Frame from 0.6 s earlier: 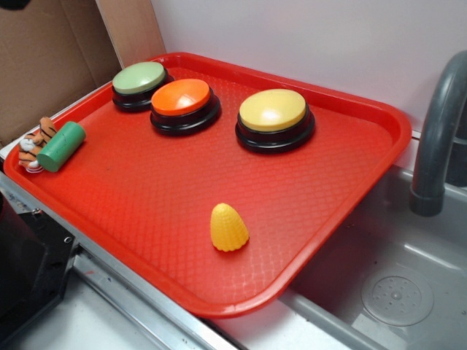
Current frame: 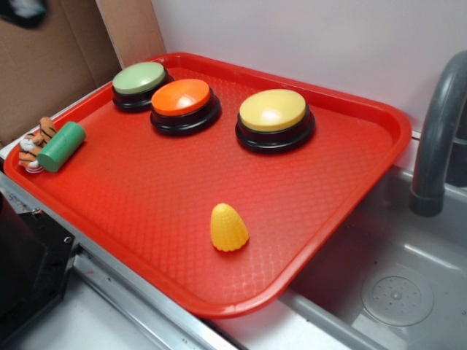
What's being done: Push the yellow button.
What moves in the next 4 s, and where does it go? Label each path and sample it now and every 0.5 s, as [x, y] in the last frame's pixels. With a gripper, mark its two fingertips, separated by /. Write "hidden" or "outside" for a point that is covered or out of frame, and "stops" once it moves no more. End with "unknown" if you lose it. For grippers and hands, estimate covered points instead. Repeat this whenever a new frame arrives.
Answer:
robot's right gripper: [16, 24]/[53, 36] [148, 66]/[195, 82] [154, 67]/[200, 83] [230, 76]/[275, 95] [260, 99]/[303, 114] [248, 88]/[289, 108] [221, 47]/[264, 67] [207, 42]/[252, 57] [185, 34]/[231, 48]

